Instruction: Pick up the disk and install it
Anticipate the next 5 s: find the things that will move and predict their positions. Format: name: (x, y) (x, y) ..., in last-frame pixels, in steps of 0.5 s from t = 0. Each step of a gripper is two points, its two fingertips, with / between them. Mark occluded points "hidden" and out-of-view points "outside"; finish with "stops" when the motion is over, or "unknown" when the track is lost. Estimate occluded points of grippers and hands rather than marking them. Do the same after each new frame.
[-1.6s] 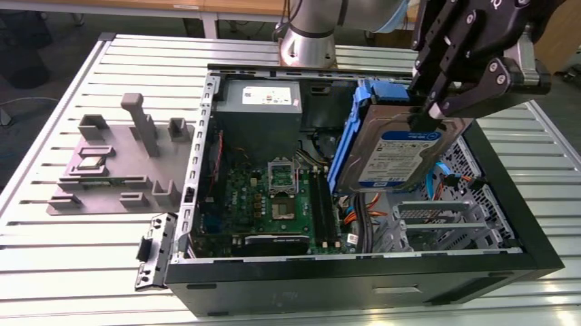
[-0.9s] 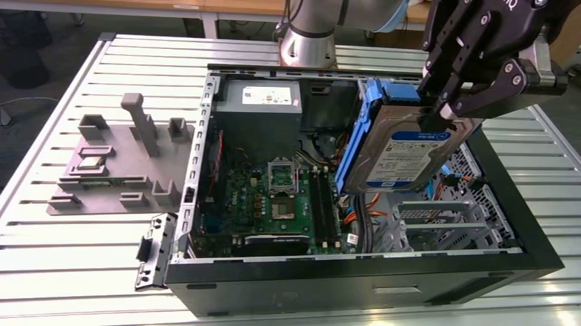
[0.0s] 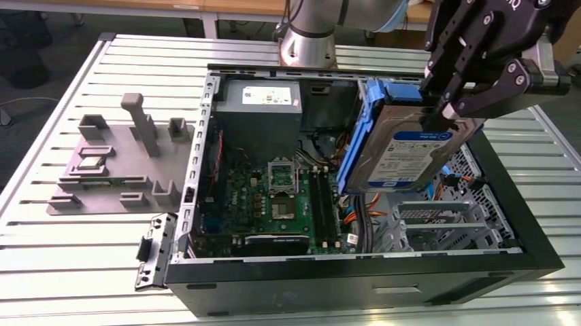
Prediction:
hard disk in blue caddy: (408, 139) (412, 140) (415, 141) (418, 143) (419, 144) (420, 144) (422, 145) (432, 145) (440, 148) (448, 154) (454, 159)
gripper: (424, 106)/(433, 125) (428, 106)/(437, 125) (433, 107)/(442, 127) (436, 110)/(446, 129) (437, 110)/(446, 130) (437, 111)/(446, 130) (440, 111)/(450, 130) (449, 111)/(459, 130) (458, 112)/(469, 132) (466, 118)/(477, 138) (473, 124)/(485, 145)

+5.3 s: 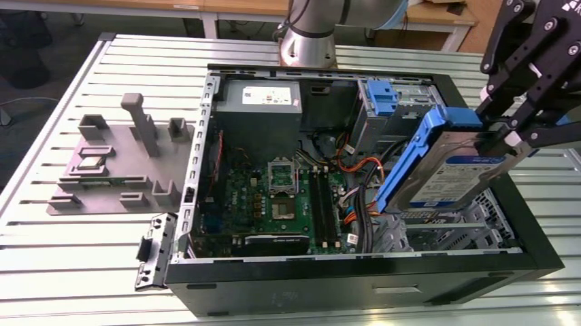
hard disk in blue caddy: (458, 162) (465, 163) (472, 165) (473, 165) (475, 165) (478, 163) stops
gripper: (476, 126)/(488, 147) (487, 128)/(499, 149) (494, 129)/(507, 150) (494, 129)/(507, 150) (497, 129)/(510, 150) (497, 129)/(510, 150) (501, 127)/(514, 149) stops

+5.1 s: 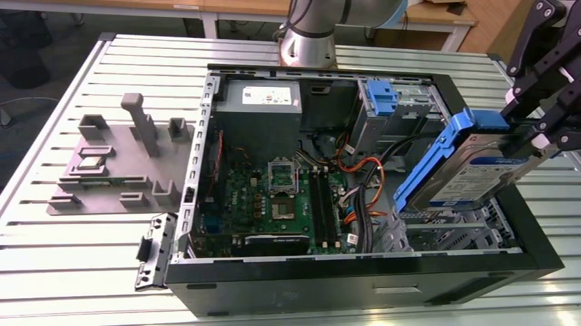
hard disk in blue caddy: (480, 163) (480, 163) (481, 163) (482, 163) (484, 164) (485, 165) (485, 166) (487, 166) (491, 163) (494, 160) (496, 158)
gripper: (502, 127)/(515, 148) (502, 127)/(515, 149) (502, 128)/(515, 149) (504, 127)/(517, 149) (507, 129)/(520, 151) (507, 130)/(520, 152) (507, 131)/(520, 153) (508, 133)/(521, 155) (507, 137)/(520, 159) (517, 128)/(531, 150) (526, 118)/(541, 140)

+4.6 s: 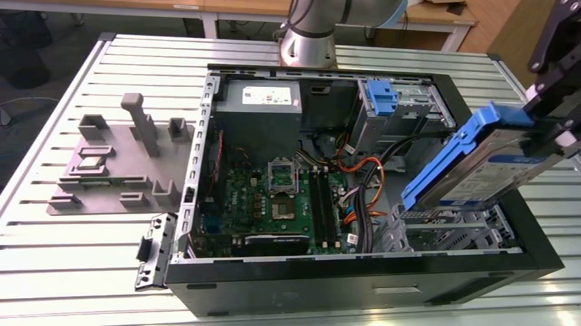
hard disk in blue caddy: (495, 159) (497, 158) (499, 156) (501, 154) (503, 152) stops
gripper: (520, 125)/(534, 147) (527, 118)/(541, 139) (527, 117)/(542, 139) (528, 116)/(543, 138) (529, 115)/(544, 137) stops

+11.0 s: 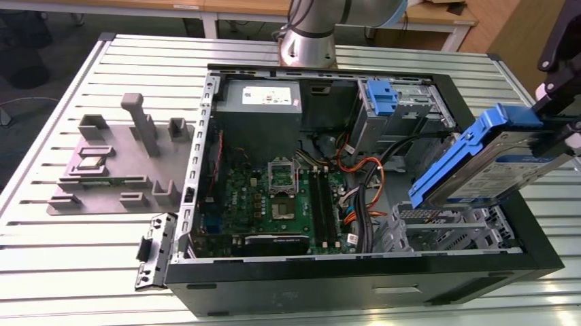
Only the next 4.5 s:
hard disk in blue caddy: (502, 158) (501, 159) (500, 160) (500, 161) (497, 164) (496, 165) (494, 166) (493, 168) (491, 170) (488, 172)
gripper: (530, 122)/(544, 145) (529, 123)/(543, 146) (529, 123)/(543, 146) (528, 125)/(542, 148) (524, 129)/(538, 151) (523, 130)/(537, 152) (521, 132)/(534, 155) (520, 133)/(534, 155) (516, 138)/(529, 160) (516, 138)/(529, 161)

